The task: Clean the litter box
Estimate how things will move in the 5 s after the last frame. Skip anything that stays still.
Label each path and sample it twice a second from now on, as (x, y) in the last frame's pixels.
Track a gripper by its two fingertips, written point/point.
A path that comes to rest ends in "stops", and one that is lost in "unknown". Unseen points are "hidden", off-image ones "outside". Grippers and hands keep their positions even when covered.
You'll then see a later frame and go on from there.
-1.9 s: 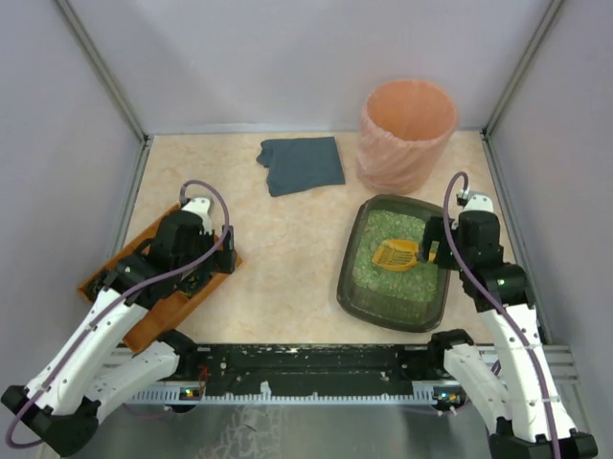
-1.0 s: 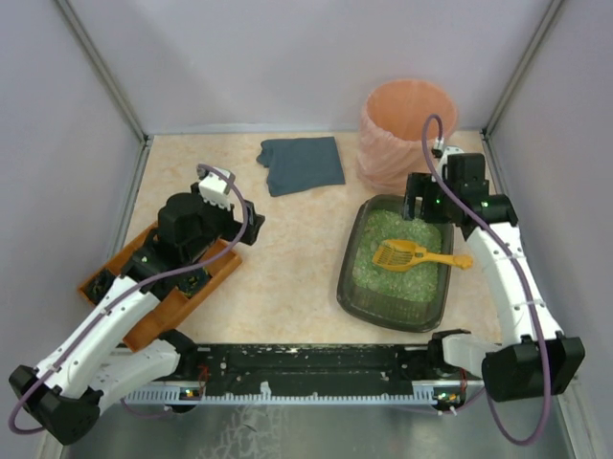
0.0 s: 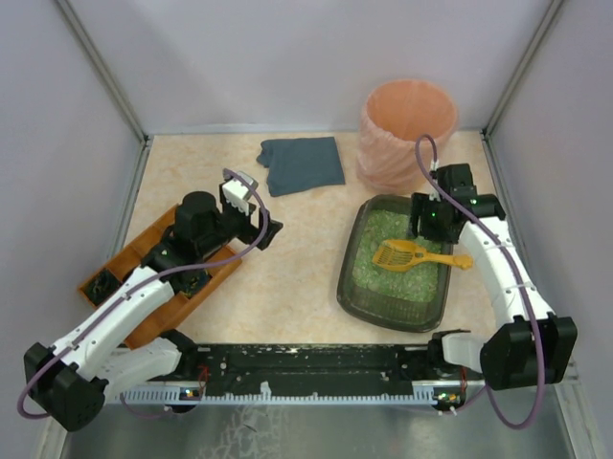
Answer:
yellow litter scoop: (415, 256) (415, 256) (415, 256) (415, 256) (415, 251) (412, 246) (410, 236) (416, 230) stops
robot's left gripper: (257, 207)/(282, 224) (259, 207)/(283, 224) (260, 208)/(284, 225) (261, 209)/(285, 226) (262, 210)/(286, 227) (270, 206)/(292, 226) (334, 197)/(345, 224) (396, 204)/(402, 231) (407, 212)/(411, 228) (412, 219)/(413, 224) (412, 223)/(413, 229)
robot's right gripper: (409, 236)/(432, 239) (446, 226)/(471, 243) (453, 246)/(476, 274) (441, 243)/(455, 270) (447, 238)/(452, 249) (443, 228)/(446, 231) (427, 209)/(431, 209) (429, 202)/(434, 202) (427, 202)/(431, 202) (427, 200)/(432, 200) (418, 198)/(435, 201)

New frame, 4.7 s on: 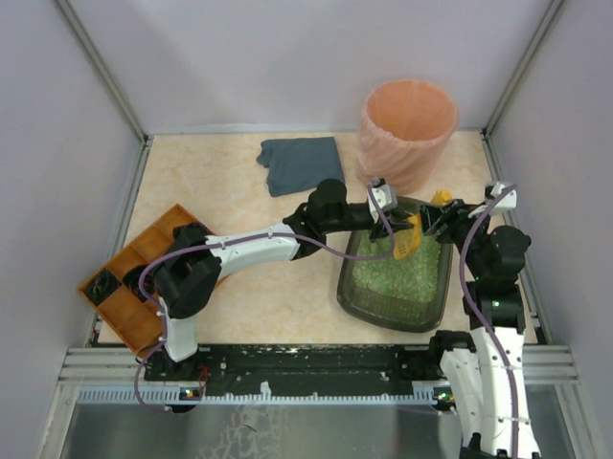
yellow litter scoop: (419, 226) (419, 230) (419, 232) (420, 230) (421, 233) (421, 235) (419, 237) (407, 237) (388, 235) (372, 226) (359, 215)
dark litter box with green litter: (396, 263) (396, 263) (396, 263) (396, 263) (396, 263) (395, 263) (394, 262) (379, 255) (355, 246) (339, 242) (339, 242)
green litter clump: hidden hidden hidden hidden hidden hidden hidden hidden (325, 240) (311, 233) (311, 233)
robot's left gripper: (412, 219)/(413, 225) (412, 224)/(413, 229) (414, 223)/(415, 228) (367, 195)/(381, 210) (356, 200)/(372, 213) (354, 214)/(366, 223) (351, 220)/(360, 227) (327, 226)/(337, 232) (293, 220)/(303, 224) (284, 209)/(300, 218) (261, 210)/(282, 219)
robot's right gripper: (420, 202)/(438, 203) (413, 207)/(426, 210) (418, 214)/(421, 215) (426, 213)/(429, 214) (426, 218)/(429, 219) (426, 220)/(429, 221) (423, 222)/(426, 223) (416, 219)/(419, 220) (378, 220)/(381, 220) (375, 209)/(378, 209) (351, 195)/(354, 195)

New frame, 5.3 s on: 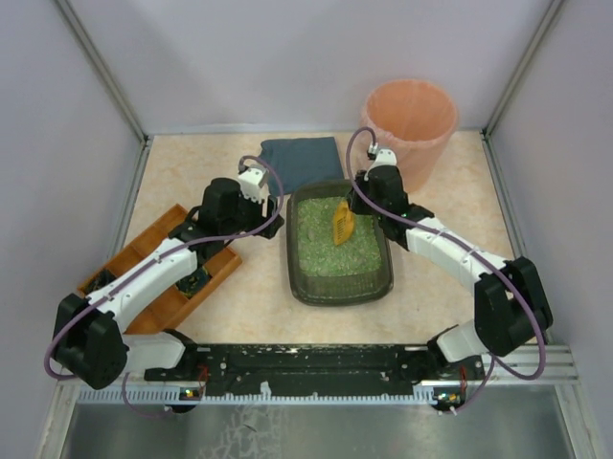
yellow litter scoop: (351, 211) (345, 216) (337, 223) (338, 225) (341, 229) (348, 235) (352, 235) (352, 233) (363, 227) (368, 224) (366, 219)
green litter clump: (311, 233) (311, 233) (311, 233) (310, 233) (310, 235) (314, 240) (316, 239) (317, 234) (329, 227) (337, 223) (342, 216)
robot's right gripper: (347, 196)/(351, 196) (341, 205)/(344, 206) (331, 215)/(333, 216) (331, 219)/(333, 220) (334, 222)/(336, 223) (345, 227)/(346, 228) (350, 224)/(351, 225) (352, 219)/(353, 221) (368, 215)/(368, 216) (381, 213)/(381, 214) (378, 208)/(378, 209)

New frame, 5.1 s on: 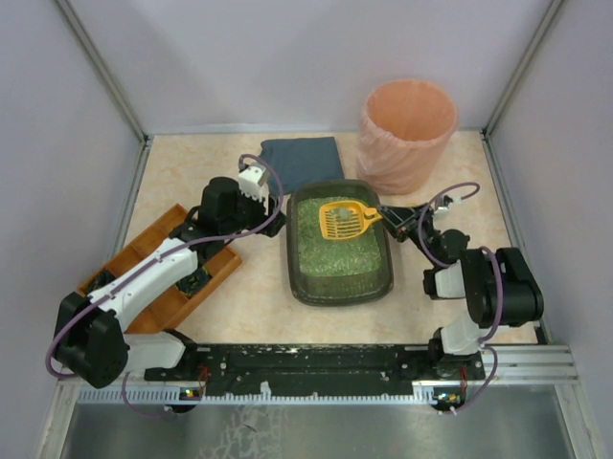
yellow litter scoop: (365, 217) (365, 210) (361, 207) (394, 145) (431, 100) (436, 85) (429, 88) (382, 140) (356, 206) (347, 208) (335, 221)
green litter clump: (343, 213) (345, 208) (337, 209) (369, 147) (405, 106) (404, 106) hidden hidden hidden hidden hidden
robot's left gripper: (266, 209)/(286, 218) (266, 209)/(286, 217) (265, 208)/(285, 216) (265, 208)/(285, 216) (264, 209)/(284, 217) (264, 211)/(284, 219) (265, 213)/(286, 221) (269, 216)/(288, 224) (275, 222)/(292, 230) (282, 230)/(296, 236) (290, 236)/(299, 240)
robot's right gripper: (377, 206)/(377, 207) (377, 199)/(377, 200) (374, 195)/(374, 196) (414, 131)/(414, 133) (453, 90)/(454, 92) (439, 67)/(443, 68) (428, 71)/(432, 71) (379, 124)/(383, 123) (353, 191)/(356, 191) (347, 192)/(350, 193) (328, 213)/(331, 213)

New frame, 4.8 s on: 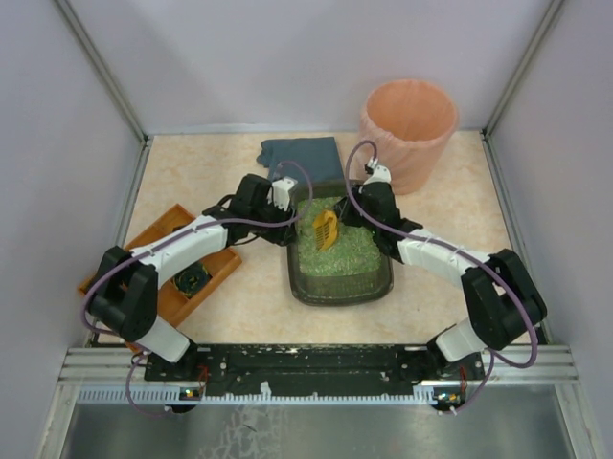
yellow litter scoop: (337, 219) (331, 225) (339, 232) (348, 236) (359, 236) (364, 231) (368, 225) (368, 224) (363, 223) (368, 208) (400, 147)
green litter clump: hidden hidden hidden hidden (325, 236) (332, 232) (343, 225) (342, 220) (339, 223) (346, 209) (377, 149)
robot's left gripper: (288, 234)/(297, 239) (291, 237)/(300, 242) (285, 232)/(299, 240) (280, 224)/(296, 233) (278, 223)/(294, 231) (274, 216)/(291, 224) stops
robot's right gripper: (334, 207)/(337, 208) (325, 215)/(327, 216) (336, 223)/(338, 225) (346, 226)/(348, 227) (361, 225)/(363, 226) (376, 217)/(376, 219) (380, 214)/(380, 216) (375, 216)/(375, 218) (375, 213)/(375, 215) (382, 203)/(382, 204) (419, 137)/(420, 139)

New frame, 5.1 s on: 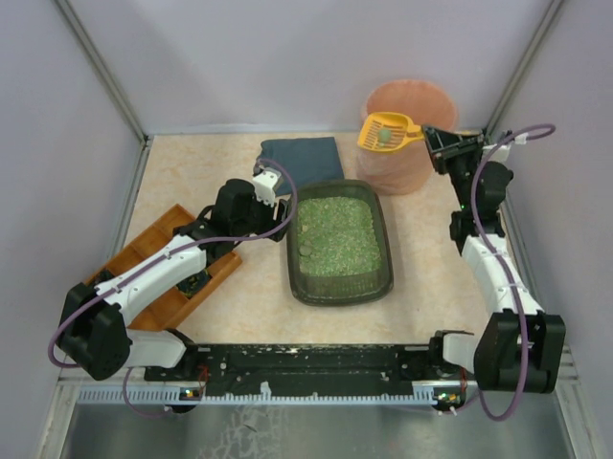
yellow litter scoop: (407, 133) (434, 101) (443, 93) (436, 94) (390, 145) (365, 187) (363, 216) (368, 235) (358, 232) (349, 225) (359, 218)
green litter clump: (384, 135) (408, 111) (408, 119) hidden hidden hidden hidden hidden hidden hidden hidden
robot's left gripper: (272, 215)/(291, 224) (271, 215)/(290, 224) (270, 216)/(290, 225) (271, 217)/(290, 226) (272, 218)/(291, 227) (276, 222)/(294, 231) (279, 226)/(297, 235) (281, 230)/(298, 240) stops
robot's right gripper: (425, 127)/(426, 129) (453, 88)/(455, 90) (443, 80)/(447, 82) (437, 79)/(441, 79) (391, 132)/(394, 131) (352, 179)/(355, 178) (353, 202)/(357, 202) (362, 219)/(365, 219) (353, 218)/(357, 218) (340, 207)/(343, 208) (356, 196)/(359, 197)

